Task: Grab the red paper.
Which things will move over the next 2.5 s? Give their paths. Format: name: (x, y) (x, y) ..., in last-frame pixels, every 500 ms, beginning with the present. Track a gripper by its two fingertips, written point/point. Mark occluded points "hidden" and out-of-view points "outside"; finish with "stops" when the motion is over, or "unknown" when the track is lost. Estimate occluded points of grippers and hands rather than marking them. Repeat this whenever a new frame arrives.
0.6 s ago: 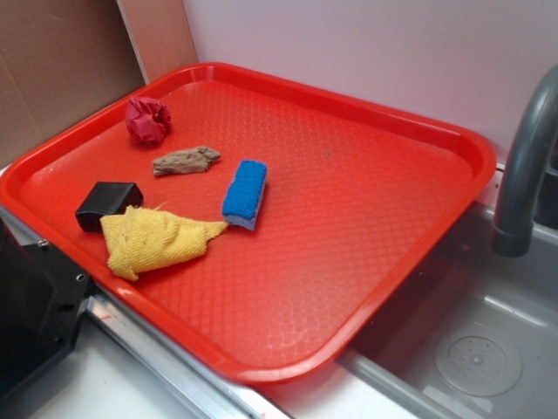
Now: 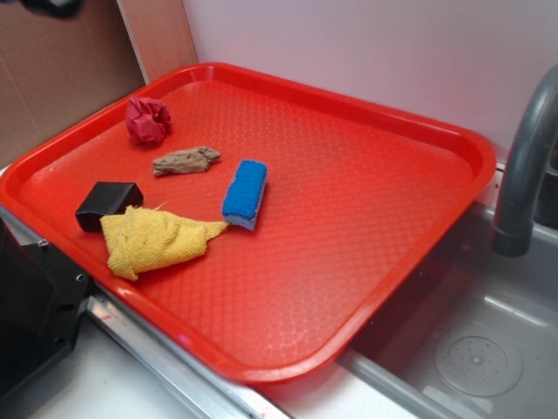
robot's right gripper: outside/(59, 10) (74, 80)/(139, 80) (70, 101)/(131, 97) (106, 107)/(161, 105) (124, 128)/(172, 130) (134, 134)/(174, 135)

